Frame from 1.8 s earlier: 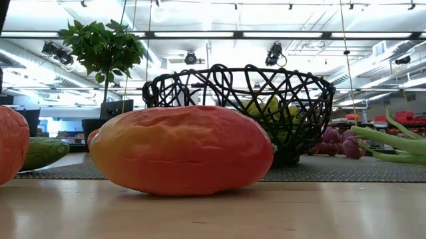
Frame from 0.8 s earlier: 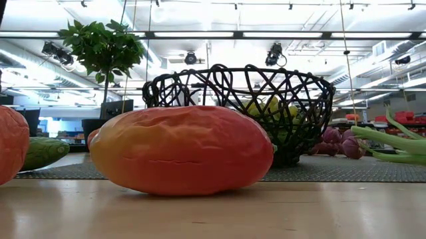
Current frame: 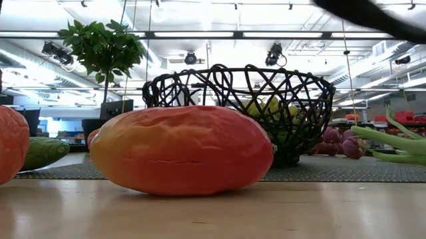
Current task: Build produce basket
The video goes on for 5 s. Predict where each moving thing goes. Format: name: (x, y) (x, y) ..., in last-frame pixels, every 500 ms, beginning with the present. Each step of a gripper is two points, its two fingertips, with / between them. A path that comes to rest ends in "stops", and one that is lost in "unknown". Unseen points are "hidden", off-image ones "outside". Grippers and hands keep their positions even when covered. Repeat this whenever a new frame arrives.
dark purple eggplant: (374, 17) (310, 38) (277, 75) (285, 112) stops
bumpy green gourd: (33, 154) (33, 154) (33, 154) (33, 154) (33, 154) (33, 154) (33, 154) (39, 153) (48, 131) (102, 29) (153, 51)
robot's left gripper: outside outside outside outside (67, 54)/(27, 18) (22, 126)/outside (10, 153)/outside (11, 168)/outside (3, 158)/outside (102, 22)/(83, 4) (204, 15)/(196, 7)
robot's right gripper: (348, 0)/(338, 16) (253, 28)/(258, 40) (248, 45)/(262, 61) (265, 26)/(285, 54) outside outside outside outside outside outside outside

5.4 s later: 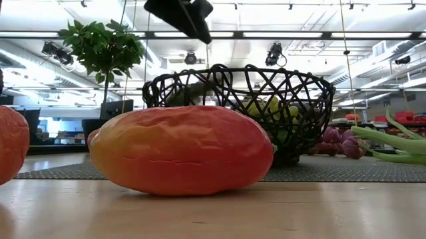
bumpy green gourd: (192, 97) (193, 105) (194, 113) (194, 120) (193, 120) (192, 121) (192, 121) (192, 121) hidden hidden hidden
red-orange mango: (182, 151) (182, 151) (182, 151) (182, 151) (182, 151) (182, 151) (182, 151) (182, 151) (179, 150) (175, 150) (189, 113)
robot's left gripper: (209, 43)/(195, 36) (176, 47)/(159, 26) outside outside outside outside outside (36, 17)/outside (6, 1)/outside (5, 1)/outside (11, 4)/outside
robot's right gripper: outside outside outside outside/(248, 28) (210, 36)/(219, 87) (217, 59)/(217, 96) outside/(384, 134) (320, 87)/(289, 105) (219, 113)/(227, 121) (211, 149)/(224, 153) (192, 58)/(202, 85)

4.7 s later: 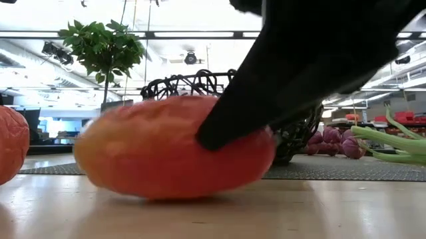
red-orange mango: (174, 147) (198, 91) (222, 34) (231, 63) (235, 103) stops
robot's left gripper: (5, 1)/outside (9, 3)/outside outside outside outside outside outside outside outside outside outside
robot's right gripper: (215, 134)/(224, 143) (211, 14)/(218, 49) (236, 1)/(252, 14) (223, 32)/(255, 46) (310, 1)/(357, 19) outside outside outside outside outside outside

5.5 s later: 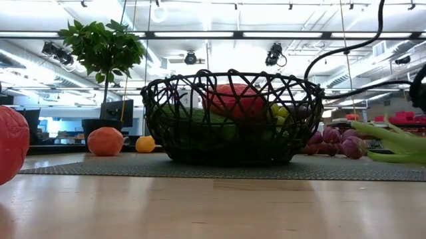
white fennel with green stalks: (411, 145) (361, 113) (312, 81) (270, 58) (261, 68) (252, 78) (246, 83) stops
robot's left gripper: outside outside outside outside outside outside outside (112, 9)/outside (112, 0)/outside (118, 3)/outside (117, 1)/outside
robot's right gripper: outside outside (289, 30)/(294, 40) (258, 65)/(264, 77) (239, 67)/(250, 84) (252, 64)/(264, 86) (257, 60)/(272, 82) (250, 21)/(266, 47) outside/(382, 34) outside outside

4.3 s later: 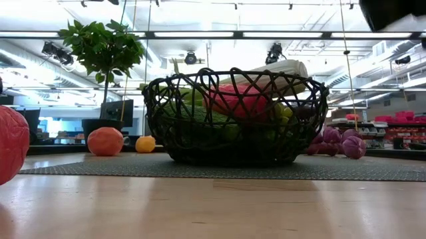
robot's left gripper: (117, 4)/outside (117, 1)/outside (117, 1)/outside (117, 1)/outside (117, 1)/outside (117, 1)/outside outside outside outside outside outside
robot's right gripper: outside outside outside outside/(421, 169) outside outside/(425, 166) outside outside outside (389, 34)/(392, 67) outside/(371, 12)

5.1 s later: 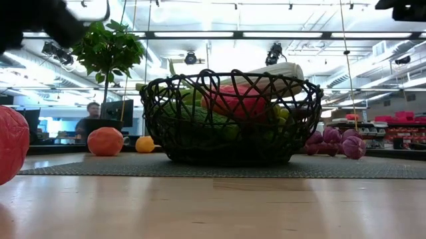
yellow-orange papaya: hidden hidden hidden hidden hidden (188, 23) (196, 54) (203, 79) stops
robot's left gripper: outside outside outside (6, 121)/(29, 117) (161, 14)/outside (183, 45)/(204, 22) (169, 60)/(199, 30) (44, 41)/(56, 8) outside outside outside
robot's right gripper: outside/(380, 10) outside outside/(382, 7) outside/(370, 13) outside outside outside outside outside outside outside

